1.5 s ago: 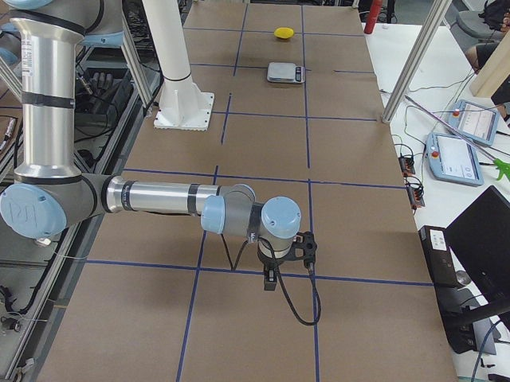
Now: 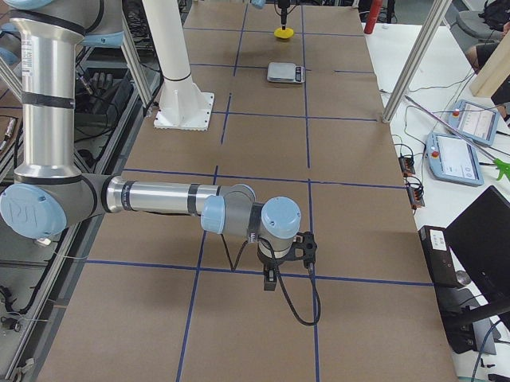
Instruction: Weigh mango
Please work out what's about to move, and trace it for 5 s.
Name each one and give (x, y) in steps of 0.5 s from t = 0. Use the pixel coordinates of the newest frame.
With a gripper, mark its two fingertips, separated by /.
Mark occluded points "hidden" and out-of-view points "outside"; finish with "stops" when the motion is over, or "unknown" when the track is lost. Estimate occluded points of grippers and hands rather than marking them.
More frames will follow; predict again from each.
yellow mango: (284, 33) (284, 33) (284, 33) (283, 29) (282, 24) (284, 19) (285, 34) (286, 49) (286, 60) (286, 63) (286, 65)
right gripper: (284, 30)/(284, 25) (283, 33)/(284, 28) (283, 36)/(284, 30) (282, 32)/(283, 27) (282, 27)/(282, 21) (284, 23)/(285, 17) (285, 38)/(286, 32) (286, 53)/(287, 47) (287, 64)/(288, 58) (287, 67)/(287, 60) (289, 63)/(289, 57)

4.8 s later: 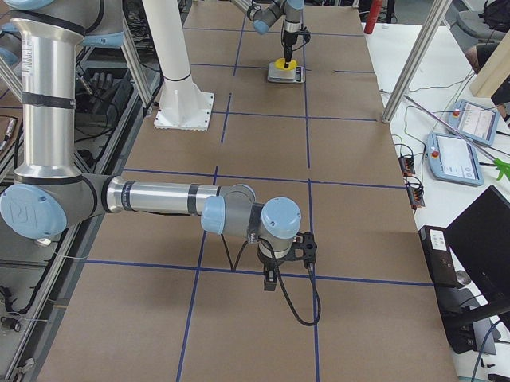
right gripper: (287, 68)/(287, 62) (292, 53)/(292, 46) (297, 38)/(297, 31) outside outside outside outside outside outside outside outside

